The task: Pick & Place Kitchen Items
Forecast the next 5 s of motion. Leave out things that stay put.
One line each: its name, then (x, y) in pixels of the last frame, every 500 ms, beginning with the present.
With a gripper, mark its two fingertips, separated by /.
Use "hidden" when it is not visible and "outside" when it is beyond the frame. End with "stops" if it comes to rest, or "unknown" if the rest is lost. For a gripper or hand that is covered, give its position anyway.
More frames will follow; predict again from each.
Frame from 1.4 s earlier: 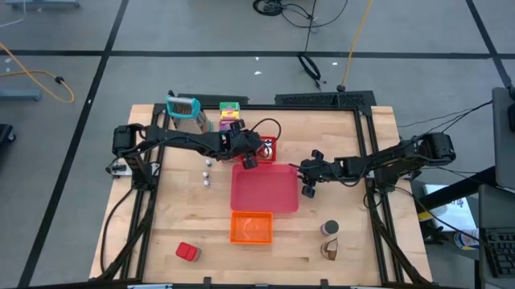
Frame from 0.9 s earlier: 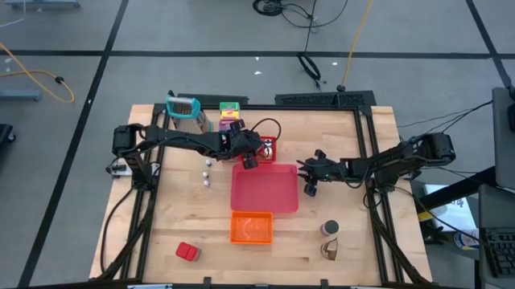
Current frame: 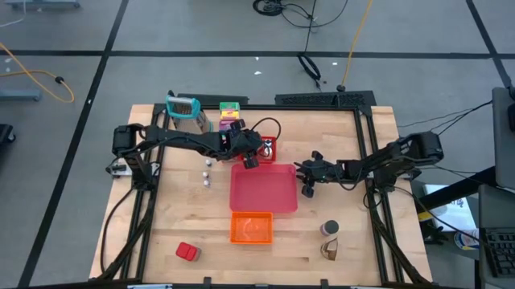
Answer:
robot's right gripper: (294, 175)/(296, 171) (294, 171)/(296, 167) (296, 169)/(296, 169) (294, 165)/(294, 165) (291, 164)/(292, 159) (290, 165)/(292, 159) (290, 165)/(291, 159) (290, 168)/(291, 162) (286, 168)/(287, 163) (291, 161)/(292, 159) (292, 150)/(293, 147)

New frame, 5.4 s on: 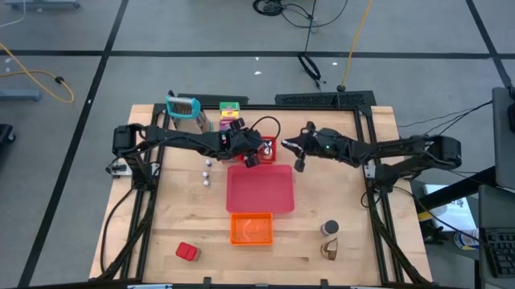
robot's left gripper: (255, 134)/(258, 142) (248, 132)/(251, 140) (238, 136)/(241, 144) (237, 140)/(240, 148) (230, 137)/(234, 145) (218, 137)/(223, 144) (205, 143)/(210, 150) (206, 144)/(214, 153) (210, 144)/(219, 155) (213, 145)/(221, 155) (220, 149)/(223, 153)
robot's right gripper: (283, 144)/(284, 141) (267, 143)/(268, 140) (255, 142)/(256, 139) stops

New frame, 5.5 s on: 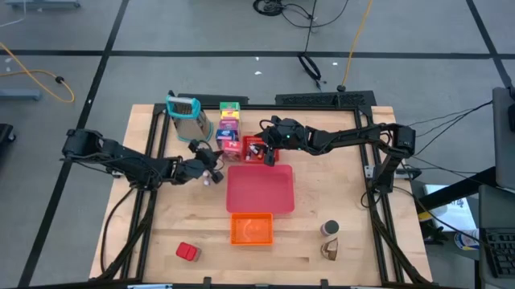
red toy carton: (231, 151) (225, 157) (218, 162) (215, 166) (214, 166) (214, 166) (214, 166) (215, 165) (222, 160) (230, 159) (237, 160)
robot's left gripper: (224, 153)/(224, 153) (223, 152)/(223, 152) (219, 152)/(219, 152) (212, 146)/(213, 147) (204, 158)/(208, 163) (204, 156)/(209, 165) (204, 157)/(211, 170) (209, 161)/(212, 166) (217, 157)/(218, 159) (226, 161)/(227, 163) (235, 163)/(235, 165)
robot's right gripper: (252, 144)/(254, 136) (252, 144)/(254, 136) (249, 159)/(248, 151) (244, 165)/(244, 156) (244, 164)/(244, 155) (245, 165)/(244, 156) (245, 165)/(245, 156) (245, 165)/(245, 156) (248, 162)/(248, 153) (244, 165)/(243, 155) (244, 163)/(245, 149)

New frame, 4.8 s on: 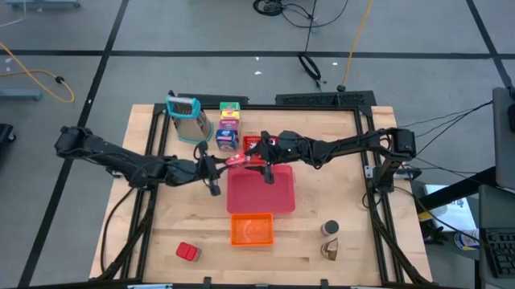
red toy carton: (236, 160) (239, 161) (240, 163) (241, 163) (257, 165) (274, 166) (278, 168) (282, 169) stops
robot's left gripper: (234, 162)/(234, 164) (236, 166)/(236, 168) (237, 165)/(237, 168) (234, 160)/(235, 163) (223, 151)/(225, 154) (224, 151)/(225, 154) (224, 151)/(225, 154) (224, 151)/(225, 153) (224, 150)/(225, 153) (223, 149)/(225, 152) (220, 137)/(224, 143)
robot's right gripper: (244, 167)/(244, 154) (243, 162)/(244, 148) (242, 165)/(242, 158) (245, 164)/(245, 162) (258, 170)/(257, 168) (277, 164)/(277, 162) (280, 165)/(280, 164) (283, 168)/(284, 165) (285, 171)/(285, 163) (284, 171)/(285, 160) (284, 169)/(285, 157)

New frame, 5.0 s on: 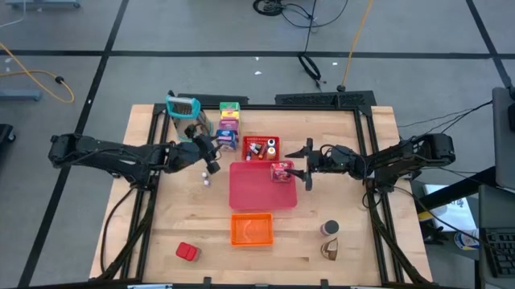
blue toy carton: (227, 140) (227, 140) (227, 140) (227, 140) (229, 143) (229, 139) (229, 143) (232, 148) (242, 161) (251, 165) (258, 168)
robot's left gripper: (220, 137)/(224, 143) (217, 129)/(224, 141) (218, 128)/(224, 141) (219, 128)/(224, 141) (222, 136)/(224, 144) (223, 140)/(223, 141) (223, 144)/(224, 145) (223, 150)/(223, 151) (231, 162)/(231, 162) (249, 168)/(249, 168) (254, 167)/(254, 168)

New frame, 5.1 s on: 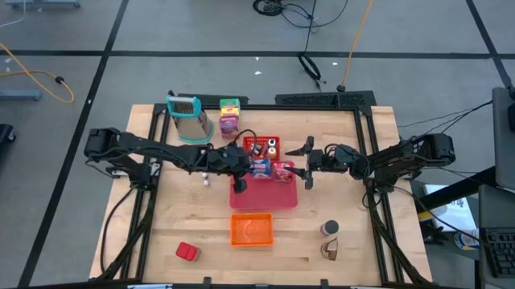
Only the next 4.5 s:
robot's left gripper: (255, 168)/(255, 169) (257, 166)/(258, 170) (258, 165)/(259, 171) (259, 164)/(260, 171) (258, 162)/(260, 173) (255, 154)/(258, 164) (233, 127)/(240, 135) (221, 121)/(228, 128) stops

